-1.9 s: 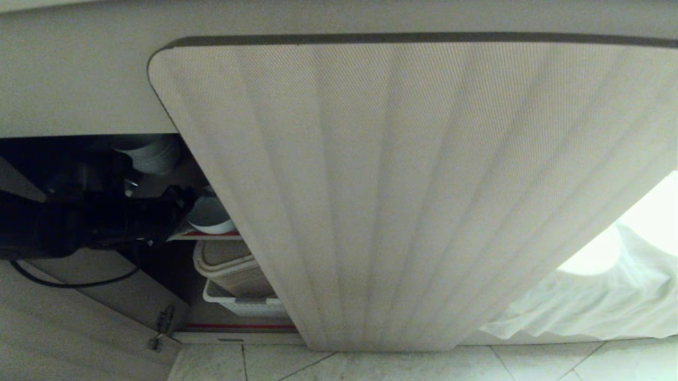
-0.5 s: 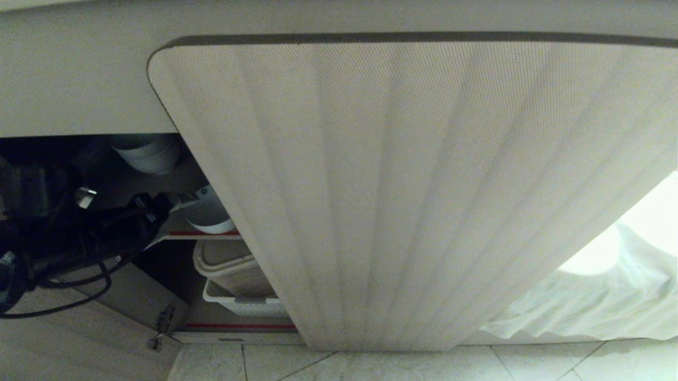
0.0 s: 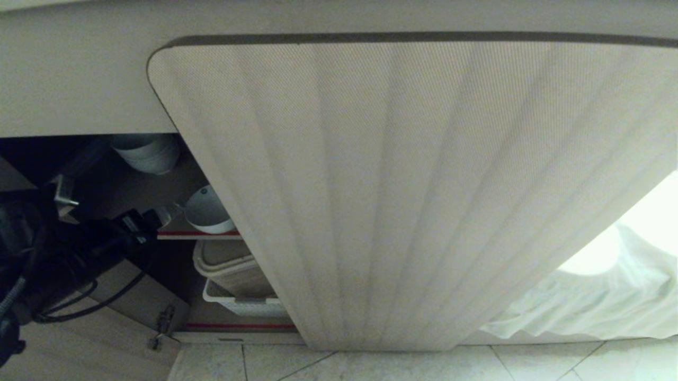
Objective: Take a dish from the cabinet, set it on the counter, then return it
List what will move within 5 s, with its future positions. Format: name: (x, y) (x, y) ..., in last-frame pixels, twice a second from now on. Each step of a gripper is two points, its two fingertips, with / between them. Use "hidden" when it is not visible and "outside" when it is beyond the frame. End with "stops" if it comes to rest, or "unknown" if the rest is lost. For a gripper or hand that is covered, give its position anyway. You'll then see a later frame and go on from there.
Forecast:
robot's left gripper: (138, 234)/(177, 209) (115, 220)/(163, 201) (119, 221)/(147, 211) (127, 232)/(128, 231) (119, 234)/(121, 233) (115, 260)/(117, 260) (101, 264)/(103, 264) (76, 296)/(78, 296) (62, 365)/(64, 365) outside outside

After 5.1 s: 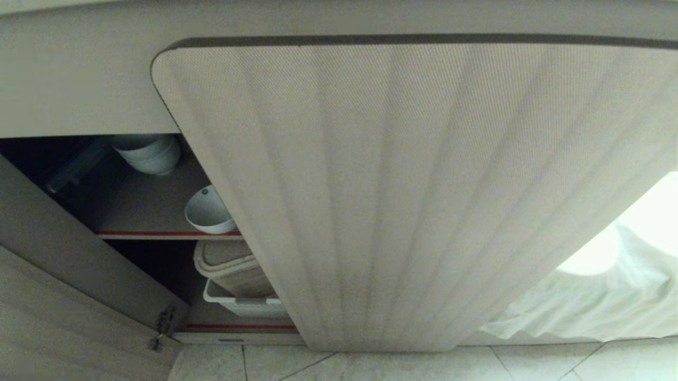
beige ribbed cabinet door: (66, 331) (66, 331) (66, 331) (67, 319) (69, 288) (74, 250) (80, 210) (83, 184) stops

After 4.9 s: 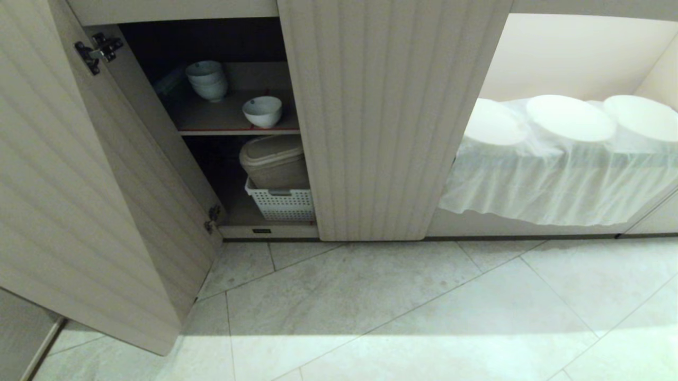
beige ribbed cabinet door: (83, 182) (81, 188) (96, 176) (120, 165) (137, 158) (145, 158) stops

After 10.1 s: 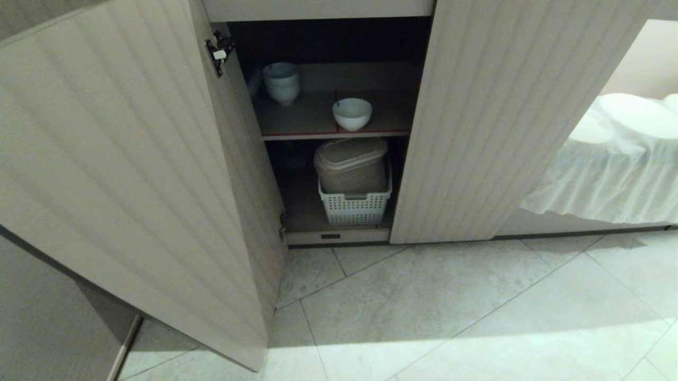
beige ribbed cabinet door: (143, 160) (146, 158) (151, 156) (156, 154) (158, 152) (160, 152) (167, 150) (188, 148) (242, 147) (276, 141) (299, 134)
robot's left gripper: outside (8, 185)/(8, 185) (15, 186)/(15, 187) (23, 195)/(22, 196) (36, 201)/(36, 202) (67, 210)/(66, 210) (107, 203)/(107, 204) (161, 176)/(161, 176) (226, 157)/(227, 157) (281, 134)/(282, 135) (326, 104)/(327, 104)

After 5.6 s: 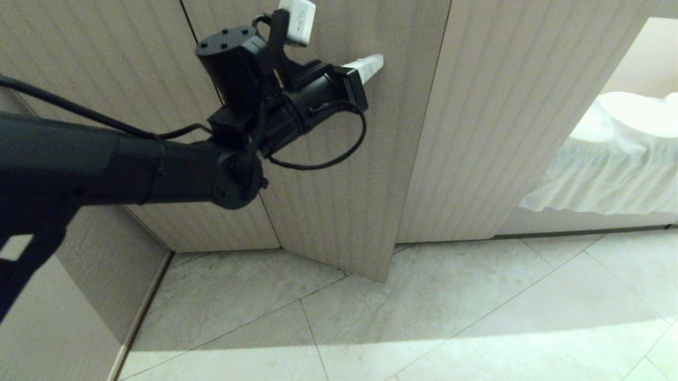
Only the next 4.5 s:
beige ribbed cabinet door: (327, 125) (321, 115) (320, 112) stops
robot's left gripper: (372, 60)/(373, 60) (347, 51)/(349, 51) (326, 53)/(328, 53) (256, 67)/(258, 67) (184, 148)/(185, 148) (122, 283)/(123, 283) (86, 380)/(88, 380) outside outside outside

